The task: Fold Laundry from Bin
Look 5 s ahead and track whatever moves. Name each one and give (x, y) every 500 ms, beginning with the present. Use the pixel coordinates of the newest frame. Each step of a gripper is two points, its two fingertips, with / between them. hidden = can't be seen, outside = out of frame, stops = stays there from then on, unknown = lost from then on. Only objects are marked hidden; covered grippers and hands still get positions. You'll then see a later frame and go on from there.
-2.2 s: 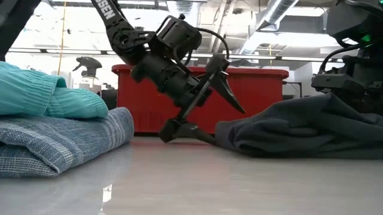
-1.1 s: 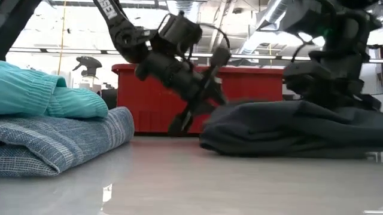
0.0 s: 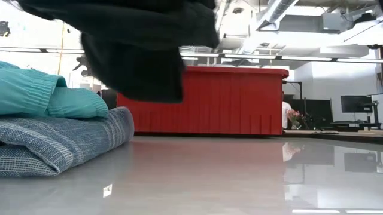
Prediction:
dark gray folded pants: (126, 36) (69, 37) (59, 41) (47, 39) (39, 39) (47, 45) (48, 53) (48, 53) (48, 54) (47, 59) (47, 59)
teal folded garment: (43, 94) (43, 94) (43, 94) (43, 94) (43, 96) (43, 101) (43, 106) stops
right gripper: (171, 15)/(174, 12) (117, 19)/(119, 16) (108, 30)/(109, 26) (89, 26)/(90, 22) (79, 27)/(78, 23) (95, 49)/(89, 36) (121, 64)/(95, 30) (102, 51)/(80, 22) (88, 50)/(68, 22) (90, 81)/(64, 47) (90, 85)/(63, 51)

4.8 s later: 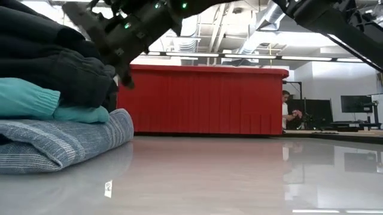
dark gray folded pants: (47, 59) (47, 60) (47, 60) (47, 60) (47, 60) (47, 60) (47, 60) (47, 63) (47, 70) stops
left gripper: outside outside outside outside outside outside (179, 88)/(189, 84) (180, 103)/(189, 100) (184, 109)/(188, 108) (186, 82)/(188, 81) (184, 50)/(187, 49)
right gripper: (90, 85)/(63, 51) outside outside (226, 8)/(229, 7) (238, 15)/(241, 14) (242, 31)/(245, 30) (244, 40)/(247, 39) (244, 40)/(247, 39) (243, 39)/(246, 38) (245, 29)/(248, 28) (246, 17)/(250, 17)

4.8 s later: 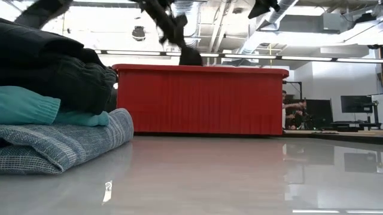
black Puma boxer briefs: (191, 84) (184, 7) (236, 30) (301, 35) (270, 113) (259, 133) (259, 133) (259, 133) (259, 134) (260, 134) (259, 130)
left gripper: (184, 50)/(187, 49) outside outside outside (224, 69)/(235, 51) outside outside outside outside outside outside
right gripper: (248, 18)/(251, 17) (244, 17)/(248, 16) outside outside outside outside outside (237, 114)/(246, 110) (241, 123)/(251, 119) (267, 82)/(260, 82) (274, 69)/(257, 73)

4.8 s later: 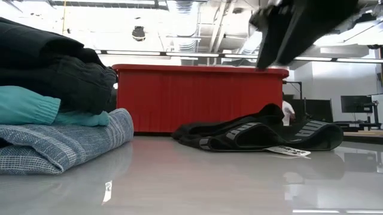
dark gray folded pants: (47, 67) (47, 67) (47, 67) (47, 67) (47, 69) (47, 71) (48, 74) stops
black Puma boxer briefs: (260, 134) (258, 124) (256, 115) (237, 105) (235, 105) (233, 103) (232, 99) (231, 97) (232, 96) (237, 90) (248, 84)
teal folded garment: (44, 109) (44, 109) (44, 109) (44, 109) (44, 110) (44, 113) (44, 116) stops
left gripper: outside outside outside (169, 82)/(172, 79) (146, 95)/(169, 93) (147, 108)/(168, 106) (155, 120)/(167, 119) (163, 116)/(168, 115) (173, 47)/(177, 45) (177, 36)/(180, 35) (176, 32)/(179, 30)
right gripper: (282, 65)/(260, 70) (262, 75)/(252, 77) (241, 85)/(244, 84) (238, 49)/(242, 48) (237, 46)/(241, 46) (241, 36)/(245, 36) (246, 23)/(250, 22) (257, 17)/(261, 16) (292, 38)/(296, 38) (303, 31)/(307, 32) (315, 25)/(318, 26)

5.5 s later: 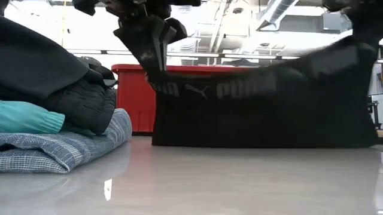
dark gray folded pants: (48, 75) (48, 75) (48, 75) (48, 75) (48, 75) (46, 75) (39, 70) stops
black Puma boxer briefs: (266, 106) (284, 137) (267, 149) (269, 155) (269, 155) (269, 155) (269, 155) (269, 155) (269, 155) (269, 155) (282, 150)
teal folded garment: (44, 119) (44, 119) (44, 119) (44, 119) (44, 119) (43, 118) (38, 116) stops
left gripper: (158, 81)/(163, 80) (134, 81)/(148, 85) (189, 82)/(194, 80) (213, 108)/(217, 105) (212, 106)/(217, 103) (194, 117)/(202, 113) (144, 136)/(166, 128) (169, 107)/(193, 92) outside outside outside
right gripper: (363, 45)/(367, 46) outside outside outside outside outside outside outside (263, 78)/(267, 75) (218, 117)/(221, 116) (221, 129)/(224, 129)

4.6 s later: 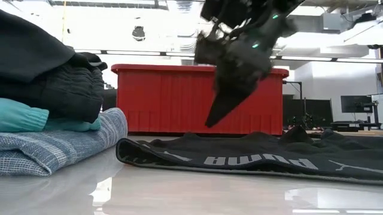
black Puma boxer briefs: (269, 155) (285, 149) (298, 144) (298, 143) (298, 143) (282, 148) (260, 154) stops
left gripper: outside outside outside outside outside outside outside outside (194, 128)/(197, 125) (188, 138)/(196, 135) (184, 139)/(189, 137)
right gripper: (206, 127)/(210, 126) (224, 130)/(228, 129) (246, 114)/(249, 113) (298, 79)/(301, 76) (355, 120)/(360, 118) (337, 112)/(342, 110) (284, 71)/(288, 70) (286, 97)/(291, 95) (289, 123)/(293, 120) (291, 138)/(296, 136) (304, 141)/(308, 140)

